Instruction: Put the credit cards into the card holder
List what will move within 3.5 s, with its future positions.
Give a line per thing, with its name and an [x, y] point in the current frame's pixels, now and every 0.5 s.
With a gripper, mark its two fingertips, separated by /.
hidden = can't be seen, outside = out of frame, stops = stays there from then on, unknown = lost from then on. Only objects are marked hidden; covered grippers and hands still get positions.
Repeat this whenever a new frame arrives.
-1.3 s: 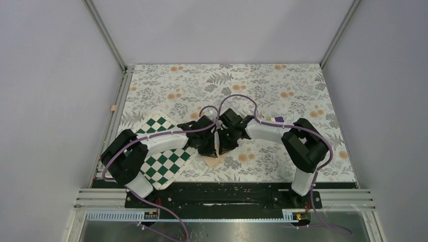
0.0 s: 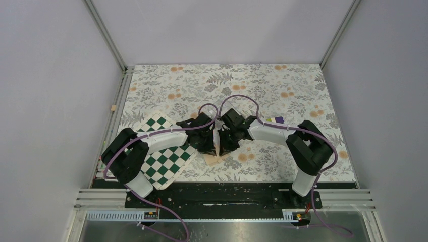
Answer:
robot's left gripper: [215, 153]/[215, 153] [215, 154]/[215, 154] [213, 153]/[216, 153] [216, 150]/[216, 150] [216, 153]/[216, 153] [216, 153]/[216, 153] [208, 142]/[215, 140] [183, 130]/[198, 123]
robot's right gripper: [220, 155]/[220, 155] [219, 157]/[219, 157] [219, 158]/[219, 158] [219, 158]/[219, 158] [219, 158]/[219, 158] [219, 158]/[219, 158] [219, 154]/[219, 154] [229, 139]/[242, 140]

